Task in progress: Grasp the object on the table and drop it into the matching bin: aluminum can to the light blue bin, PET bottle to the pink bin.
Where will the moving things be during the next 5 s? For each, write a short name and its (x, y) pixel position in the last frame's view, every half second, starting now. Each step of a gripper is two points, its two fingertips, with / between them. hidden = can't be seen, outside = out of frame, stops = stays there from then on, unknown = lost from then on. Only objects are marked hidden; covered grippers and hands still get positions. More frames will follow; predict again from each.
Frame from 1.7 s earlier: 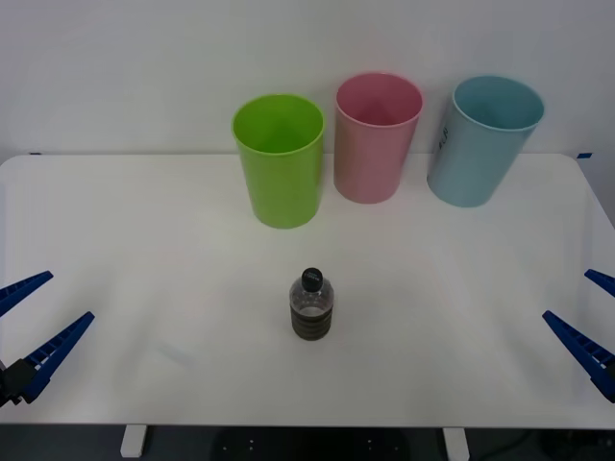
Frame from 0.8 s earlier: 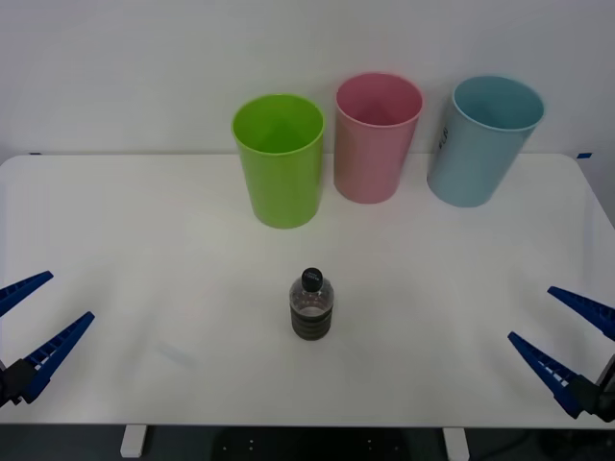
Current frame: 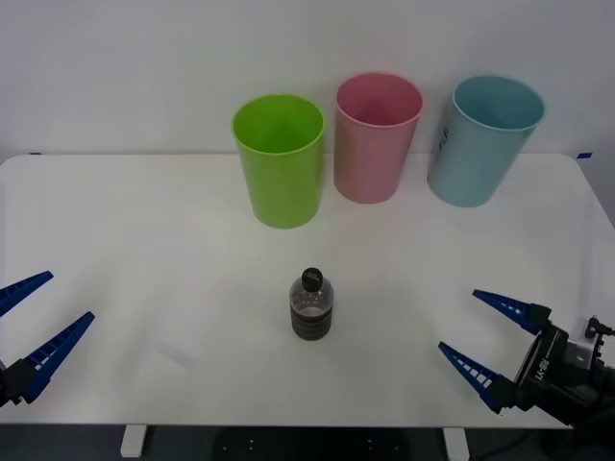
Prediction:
PET bottle with black cap: (311, 305) (311, 305) (311, 305) (311, 305) (311, 305) (311, 305) (311, 305) (312, 305) (312, 305) (323, 297) (347, 273)
robot's right gripper: (440, 343)/(471, 295) (396, 341)/(426, 294) (361, 340)/(392, 291) (331, 336)/(364, 288) (309, 331)/(343, 285) (289, 329)/(325, 283) (279, 326)/(315, 281) (287, 315)/(307, 292) (293, 307)/(302, 297) (304, 298)/(313, 288) (322, 278)/(332, 269)

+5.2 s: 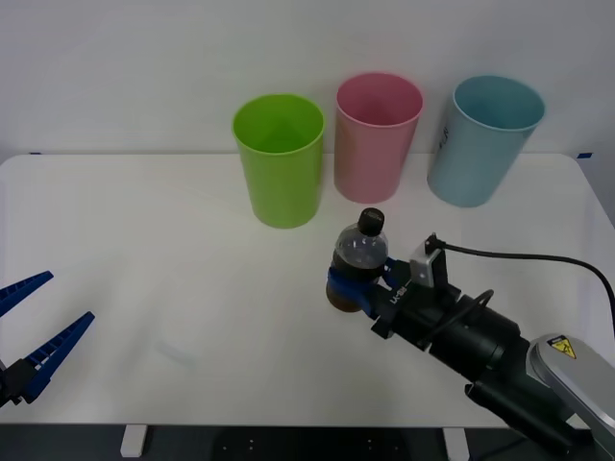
PET bottle with black cap: (357, 261) (392, 215) (424, 156) (433, 91) (416, 55) (398, 38) (383, 40) (378, 42) (372, 105) (369, 151) (369, 151)
robot's right gripper: (334, 262)/(343, 254) (365, 216)/(375, 209) (396, 157)/(406, 151) (406, 87)/(416, 82) (398, 41)/(409, 37) (375, 33)/(386, 30) (363, 36)/(375, 34) (359, 44)/(373, 40) (339, 49)/(388, 36) (342, 55)/(392, 41) (364, 82)/(413, 62)

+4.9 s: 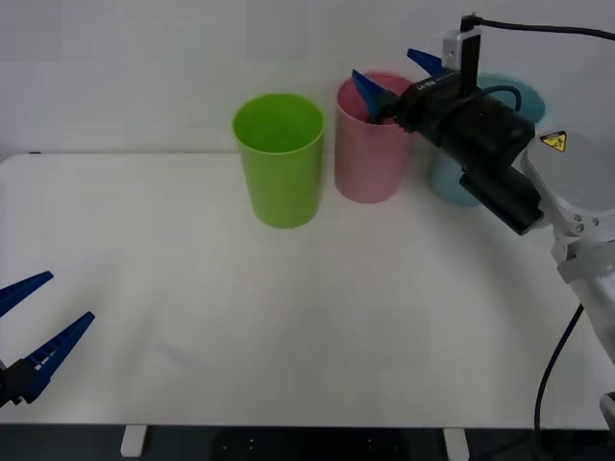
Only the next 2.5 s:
robot's right gripper: (356, 72)/(406, 54) (387, 118)/(435, 92) (418, 178)/(459, 143) (441, 233)/(478, 189) (464, 278)/(497, 231) (484, 308)/(518, 262)

